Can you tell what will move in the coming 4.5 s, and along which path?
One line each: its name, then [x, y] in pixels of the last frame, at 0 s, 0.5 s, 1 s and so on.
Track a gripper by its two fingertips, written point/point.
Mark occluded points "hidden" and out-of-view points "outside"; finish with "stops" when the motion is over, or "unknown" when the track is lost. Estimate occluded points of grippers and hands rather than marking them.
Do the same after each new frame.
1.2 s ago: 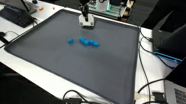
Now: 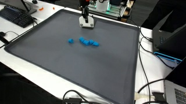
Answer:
gripper: [87, 23]/[87, 23] [87, 23]/[87, 23] [87, 23]/[87, 23] [88, 23]/[88, 24] [89, 21]/[87, 25] [89, 17]/[88, 22] [88, 11]/[88, 17] [84, 6]/[88, 11] [84, 7]/[95, 11] [86, 11]/[99, 14]

